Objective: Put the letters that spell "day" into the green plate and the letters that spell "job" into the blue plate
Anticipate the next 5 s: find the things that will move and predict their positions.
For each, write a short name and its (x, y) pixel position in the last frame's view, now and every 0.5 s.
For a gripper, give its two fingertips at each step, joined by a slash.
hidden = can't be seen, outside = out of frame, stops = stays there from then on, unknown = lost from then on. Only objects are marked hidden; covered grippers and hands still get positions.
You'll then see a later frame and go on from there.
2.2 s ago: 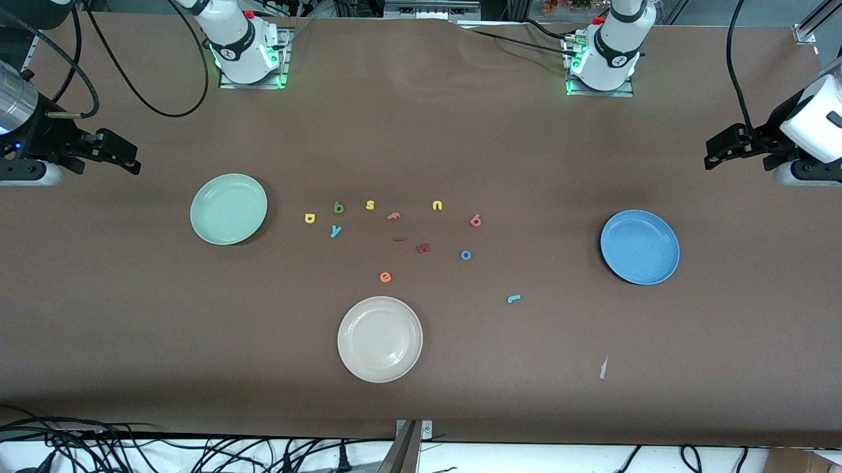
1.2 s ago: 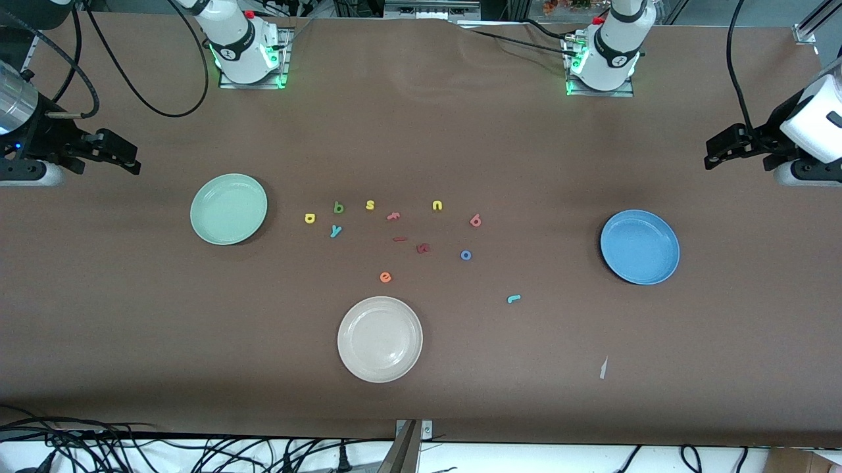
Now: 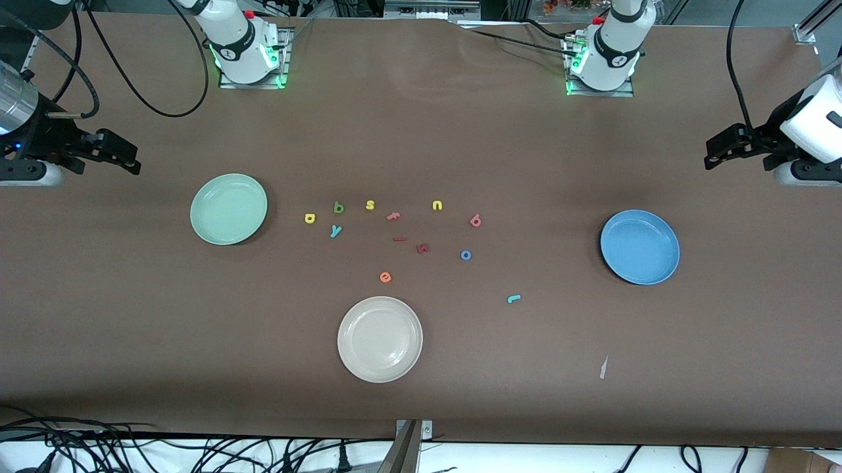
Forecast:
robot's left gripper: (708, 163)/(762, 164) (707, 163)/(761, 164) (705, 162)/(759, 163) (705, 162)/(758, 163) (704, 161)/(758, 163) (695, 160)/(744, 163) (658, 177)/(704, 183) (576, 223)/(618, 233) (532, 264)/(570, 275) (503, 280)/(536, 291) (494, 282)/(526, 298)
robot's right gripper: (86, 170)/(137, 170) (86, 169)/(137, 170) (86, 169)/(137, 170) (93, 168)/(143, 169) (148, 171)/(193, 178) (215, 180)/(252, 195) (256, 186)/(286, 206) (297, 198)/(323, 220) (298, 206)/(323, 227) (301, 208)/(324, 230) (297, 213)/(319, 235)

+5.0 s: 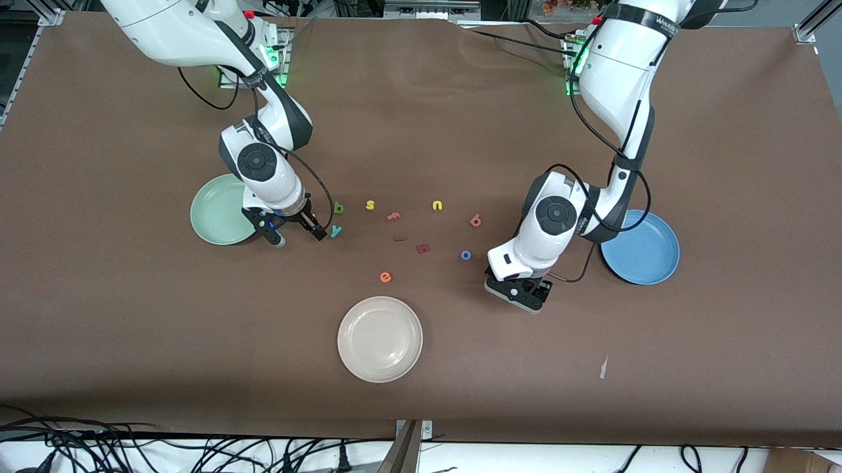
teal letter j: hidden hidden hidden hidden hidden hidden (628, 265) (626, 247) hidden (622, 239) (622, 239)
robot's left gripper: (495, 283)/(527, 298) (503, 286)/(532, 306) (504, 286)/(529, 305) (505, 290)/(521, 302) (514, 297)/(517, 300) (553, 299)/(557, 302) (637, 252)/(642, 254) (635, 232)/(653, 240) (591, 235)/(619, 249) (501, 242)/(527, 257) (464, 247)/(490, 258)
robot's right gripper: (297, 213)/(319, 235) (299, 207)/(319, 227) (305, 216)/(313, 224) (266, 221)/(275, 228) (222, 213)/(238, 224) (265, 207)/(292, 227) (314, 213)/(342, 229) (322, 223)/(344, 236) (326, 226)/(343, 235) (322, 237)/(330, 241) (252, 232)/(261, 234)

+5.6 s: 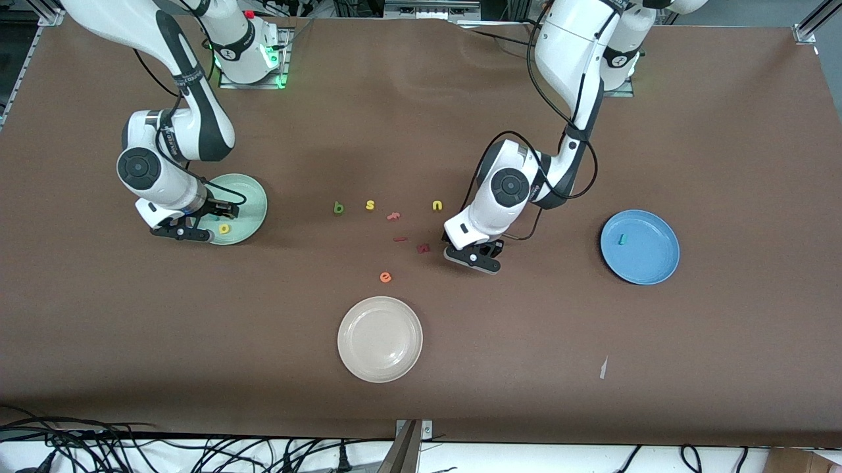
robot's left gripper: (451, 245)/(477, 254) (452, 245)/(477, 254) (456, 249)/(474, 255) (457, 250)/(472, 254) (460, 252)/(471, 255) (488, 272)/(500, 274) (575, 273)/(587, 276) (621, 238)/(633, 241) (617, 233)/(644, 242) (543, 226)/(568, 238) (471, 216)/(497, 226)
robot's right gripper: (203, 213)/(230, 216) (214, 210)/(250, 215) (273, 198)/(306, 211) (315, 197)/(342, 215) (324, 199)/(348, 218) (331, 199)/(349, 213) (338, 206)/(345, 211) (310, 211)/(318, 216) (236, 213)/(245, 216) (220, 209)/(242, 214) (171, 217)/(213, 216)

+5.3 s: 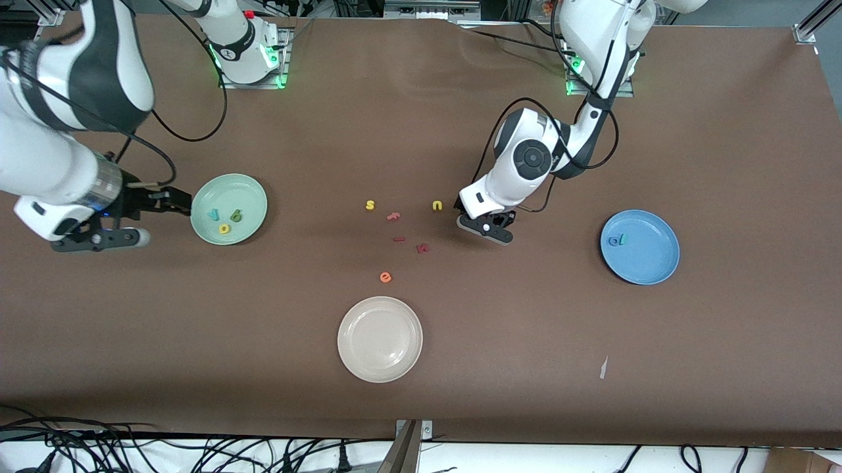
pink-red letter b: hidden hidden hidden hidden hidden (604, 256) (624, 251) stops
robot's left gripper: (462, 213)/(487, 224) (463, 212)/(487, 223) (462, 211)/(485, 223) (467, 216)/(477, 221) (504, 241)/(514, 244) (614, 247)/(624, 251) (624, 237)/(644, 245) (630, 229)/(664, 243) (665, 198)/(705, 215) (686, 137)/(738, 151) (683, 137)/(738, 142)
robot's right gripper: (139, 214)/(185, 210) (110, 193)/(161, 188) (74, 174)/(126, 171) (79, 165)/(130, 165) (80, 174)/(130, 175) (90, 174)/(141, 174) stops

